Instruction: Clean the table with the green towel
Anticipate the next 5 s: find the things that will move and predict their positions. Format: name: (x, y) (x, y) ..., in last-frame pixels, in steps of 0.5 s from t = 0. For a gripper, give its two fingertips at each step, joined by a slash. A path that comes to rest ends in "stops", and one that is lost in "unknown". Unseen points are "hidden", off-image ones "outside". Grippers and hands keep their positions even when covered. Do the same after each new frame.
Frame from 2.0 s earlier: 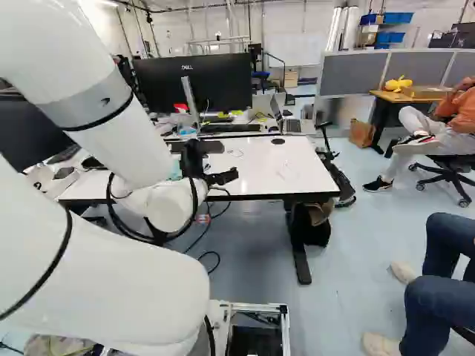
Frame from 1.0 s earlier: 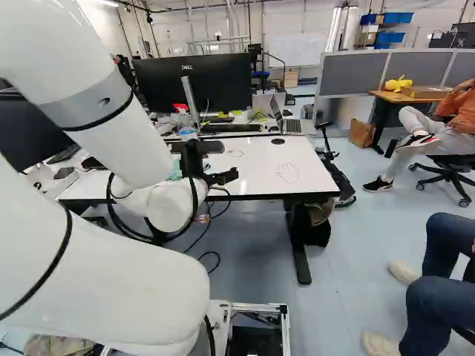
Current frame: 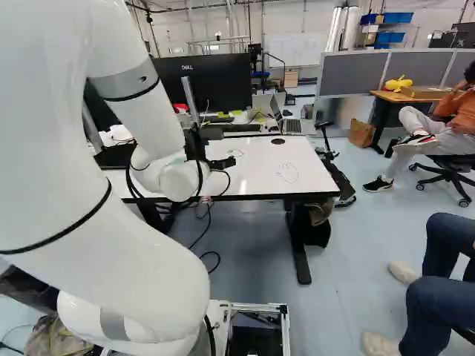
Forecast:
robot's right gripper: (203, 161)/(233, 160) (196, 157)/(225, 156) (189, 154)/(217, 151) (181, 152)/(209, 148) (177, 158)/(205, 155) (180, 162)/(207, 158) (179, 163)/(206, 159) (177, 166)/(204, 161) (181, 166)/(201, 162) (189, 165)/(194, 164) (192, 159)/(196, 158)

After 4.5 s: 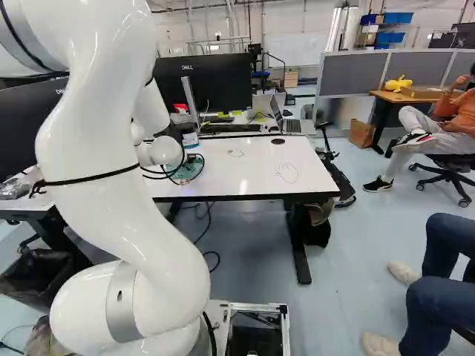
green towel: (185, 168) (190, 164) (196, 159) (207, 155) (216, 152) (220, 152) (222, 154) (224, 154) (224, 154) (227, 154) (233, 154)
robot's right gripper: (189, 165)/(194, 164) (192, 159)/(196, 158) (201, 150)/(205, 150) (212, 148)/(215, 147) (221, 144)/(224, 144) (228, 143)/(231, 142) (229, 148)/(232, 148) (229, 151)/(232, 151) (229, 152)/(232, 152) (231, 150)/(234, 150) (238, 149)/(241, 149)

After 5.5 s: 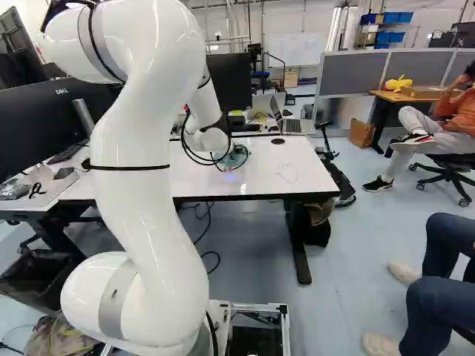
green towel: (232, 156) (225, 156) (229, 154) (234, 154) (233, 158) (228, 159) (227, 156) (230, 154) (225, 157) (220, 159) (219, 159)
robot's right gripper: (237, 153)/(240, 153) (229, 154)/(232, 154) (233, 150)/(236, 150) (240, 150)/(243, 150) (240, 155)/(243, 155) (232, 156)/(235, 156) (233, 152)/(236, 152) (235, 150)/(238, 149) (233, 149)/(236, 149) (226, 154)/(230, 154) (222, 158)/(225, 158)

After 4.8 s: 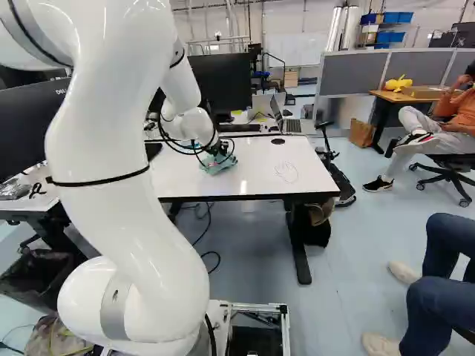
green towel: (217, 161) (220, 156) (223, 151) (226, 149) (229, 148) (229, 150) (229, 150) (229, 150) (231, 150) stops
robot's right gripper: (223, 157)/(226, 157) (222, 158)/(225, 158) (225, 146)/(229, 146) (232, 141)/(235, 140) (234, 143)/(237, 143) (235, 146)/(238, 146) (235, 148)/(238, 148) (235, 148)/(238, 148) (235, 146)/(238, 146) (239, 147)/(242, 147) (238, 151)/(242, 151)

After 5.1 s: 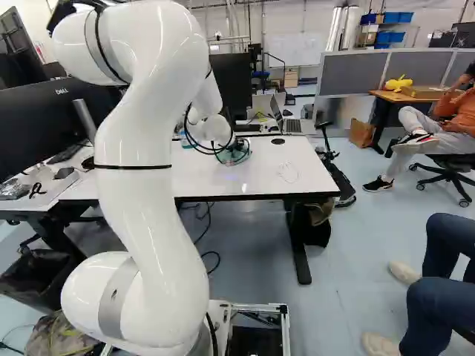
robot's right gripper: (238, 152)/(242, 152) (233, 152)/(236, 152) (230, 148)/(233, 148) (234, 145)/(237, 145) (238, 148)/(241, 148) (239, 152)/(243, 152) (232, 153)/(235, 153) (231, 149)/(234, 149) (232, 147)/(235, 147) (236, 148)/(239, 148) (243, 151)/(246, 151)

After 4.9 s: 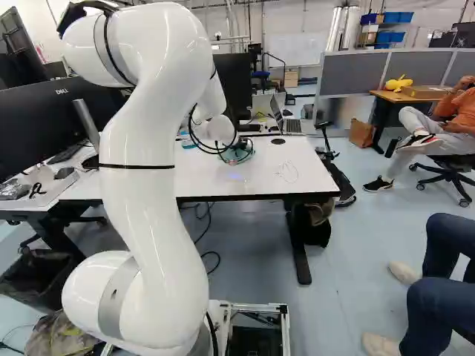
green towel: (237, 153) (234, 155) (228, 156) (227, 157) (226, 157) (224, 158) (222, 159) (222, 159) (224, 160) (232, 161) (243, 161)
robot's right gripper: (242, 151)/(245, 151) (240, 155)/(243, 155) (232, 155)/(235, 155) (231, 152)/(235, 152) (230, 149)/(234, 149) (228, 150)/(232, 150) (225, 152)/(229, 152) (224, 153)/(228, 153) (225, 151)/(228, 151) (234, 154)/(238, 154) (245, 155)/(249, 155)

